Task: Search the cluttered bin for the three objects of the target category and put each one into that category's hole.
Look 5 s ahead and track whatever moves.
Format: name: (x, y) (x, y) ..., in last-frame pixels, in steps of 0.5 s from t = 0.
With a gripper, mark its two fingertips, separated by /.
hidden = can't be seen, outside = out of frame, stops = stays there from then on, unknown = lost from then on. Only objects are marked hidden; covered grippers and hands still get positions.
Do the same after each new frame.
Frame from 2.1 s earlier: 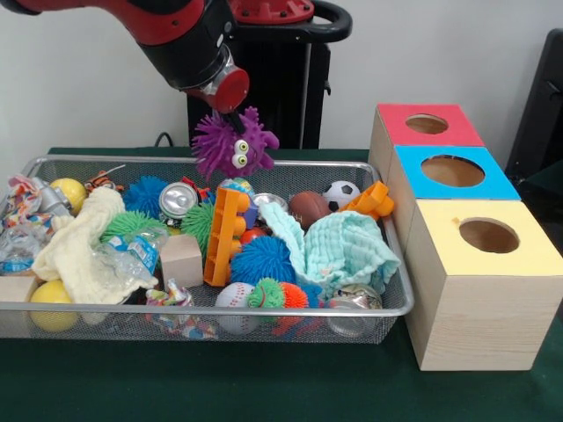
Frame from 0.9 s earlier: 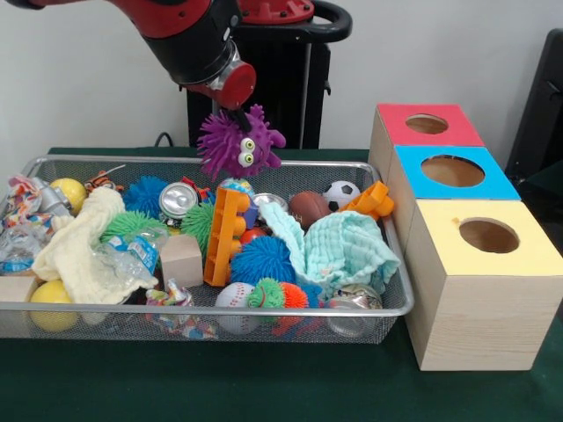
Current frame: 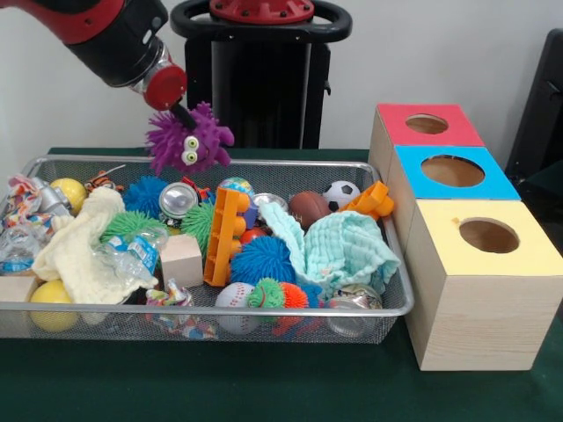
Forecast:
purple spiky toy with eyes: (188, 139) (183, 162) (167, 203) (172, 206) stops
robot gripper: (183, 126)/(194, 128) (177, 147)/(187, 149) (174, 148)/(201, 159) (180, 149)/(206, 160) (192, 167)/(220, 178) (202, 203)/(230, 216) (203, 207)/(232, 221) (207, 170)/(236, 181) (210, 161)/(239, 173) (207, 187)/(236, 200) (202, 201)/(231, 215)

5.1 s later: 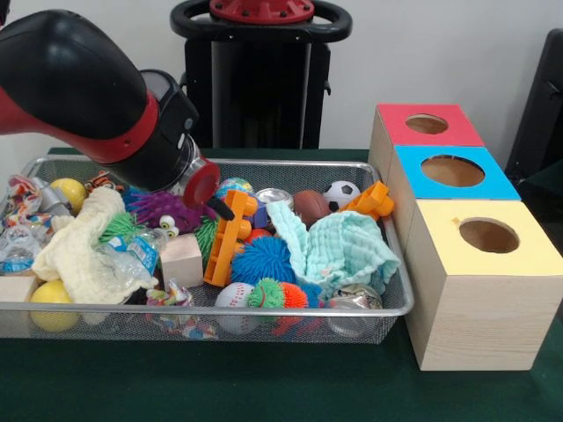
robot gripper: (201, 204)/(230, 218) (208, 202)/(239, 215) (209, 210)/(240, 224) (204, 220)/(236, 234) (171, 271)/(202, 289) (116, 338)/(155, 362) (111, 368)/(152, 392) (163, 342)/(200, 364) (213, 281)/(248, 300) (206, 259)/(244, 277) (175, 286)/(218, 309)

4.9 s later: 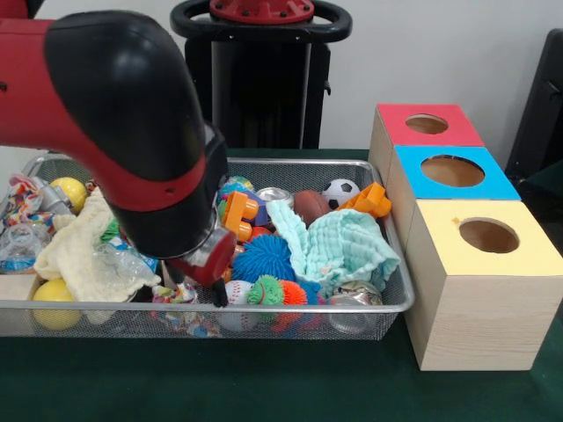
robot gripper: (179, 282)/(221, 305) (163, 299)/(208, 323) (165, 287)/(208, 309) (171, 263)/(214, 285) (186, 222)/(231, 243) (187, 222)/(231, 242) (158, 242)/(198, 260) (148, 242)/(186, 260) (170, 246)/(210, 263) (184, 253)/(223, 270) (180, 268)/(218, 286)

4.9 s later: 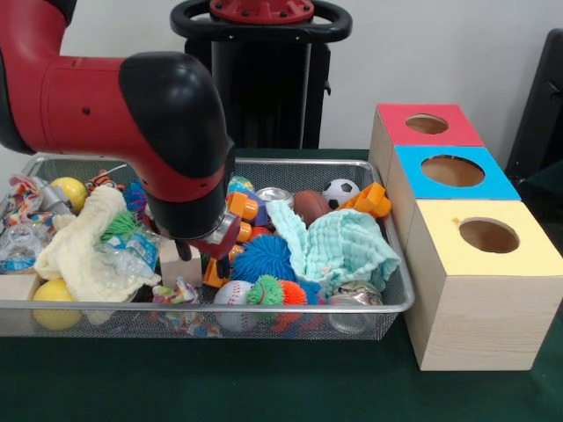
robot gripper: (186, 259)/(223, 277) (167, 289)/(205, 308) (159, 304)/(196, 325) (162, 306)/(199, 326) (165, 305)/(201, 325) (174, 309)/(192, 320) (176, 311)/(187, 318) (175, 311)/(186, 318) (174, 311)/(185, 318) (174, 309)/(185, 316) (174, 306)/(184, 313)

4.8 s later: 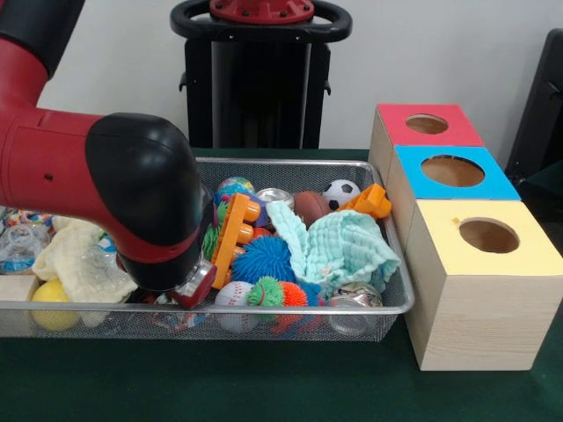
multicolored patterned cloth: (178, 311) (178, 309) (178, 305) (178, 304) (175, 301) (171, 296) (169, 294) (172, 290) (177, 285) (181, 284) (212, 280)
robot gripper: (174, 307)/(185, 314) (173, 303)/(184, 310) (172, 298)/(183, 305) (172, 297)/(183, 304) (168, 294)/(179, 301) (160, 290)/(173, 297) (162, 286)/(176, 293) (168, 277)/(184, 285) (175, 272)/(192, 282) (180, 269)/(196, 279) (211, 264)/(227, 274)

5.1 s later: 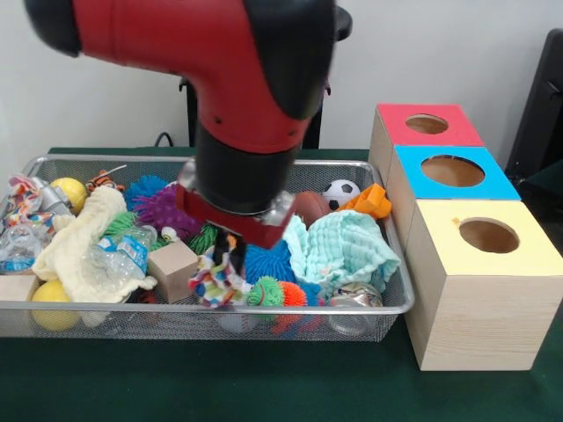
multicolored patterned cloth: (219, 280) (262, 279) (290, 279) (327, 284) (362, 283) (384, 278) (385, 277) (411, 272) (445, 273) (448, 263) (443, 251)
robot gripper: (218, 263)/(235, 273) (265, 262)/(281, 271) (293, 261)/(308, 271) (326, 265)/(343, 274) (360, 261)/(377, 271) (380, 252)/(397, 262) (383, 249)/(402, 259) (412, 244)/(431, 255) (447, 244)/(467, 255) (449, 231)/(470, 242) (445, 218)/(466, 229)

